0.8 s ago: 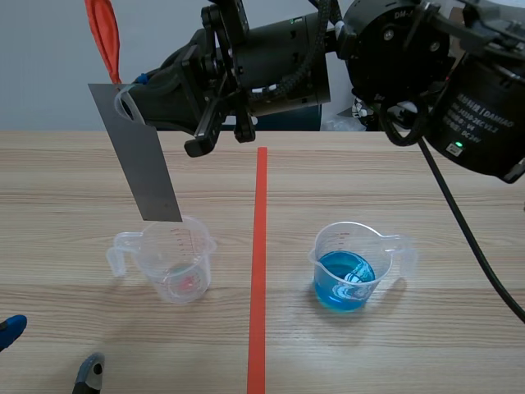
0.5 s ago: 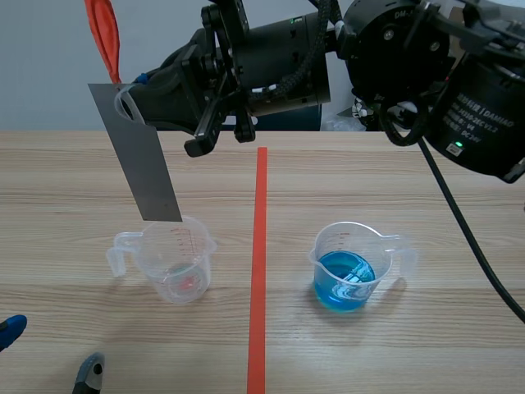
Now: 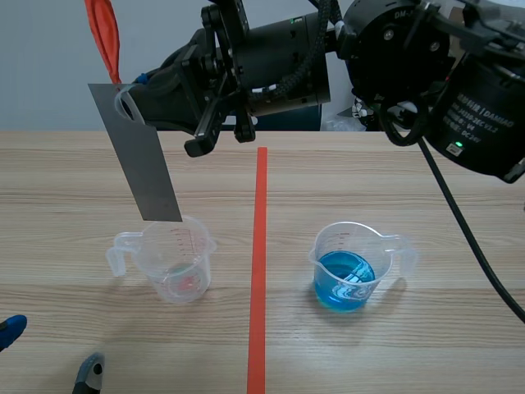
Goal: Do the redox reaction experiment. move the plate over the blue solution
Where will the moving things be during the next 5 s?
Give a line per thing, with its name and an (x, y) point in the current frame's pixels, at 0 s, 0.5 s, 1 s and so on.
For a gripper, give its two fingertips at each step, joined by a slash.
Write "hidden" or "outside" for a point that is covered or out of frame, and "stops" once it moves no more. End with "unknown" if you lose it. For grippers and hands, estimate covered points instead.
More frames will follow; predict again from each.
metal plate with red tag: (139, 148) (186, 138) (238, 123) (312, 99) (389, 121) (427, 137) (400, 157) (414, 144) (422, 142) (417, 144) (409, 146)
robot's left gripper: (15, 323)/(83, 355) (15, 323)/(83, 355) outside outside outside outside (99, 135)/(99, 135) (214, 163)/(214, 163) (264, 167)/(264, 167) (285, 160)/(285, 160) (285, 160)/(285, 160)
robot's right gripper: (127, 100)/(127, 99) (161, 94)/(161, 94) (230, 70)/(231, 70) (332, 39)/(332, 39) (421, 73)/(421, 73) (466, 90)/(466, 89) (424, 119)/(424, 118) (449, 94)/(449, 94) (448, 99)/(448, 98) (445, 100)/(445, 99) (435, 102)/(435, 102)

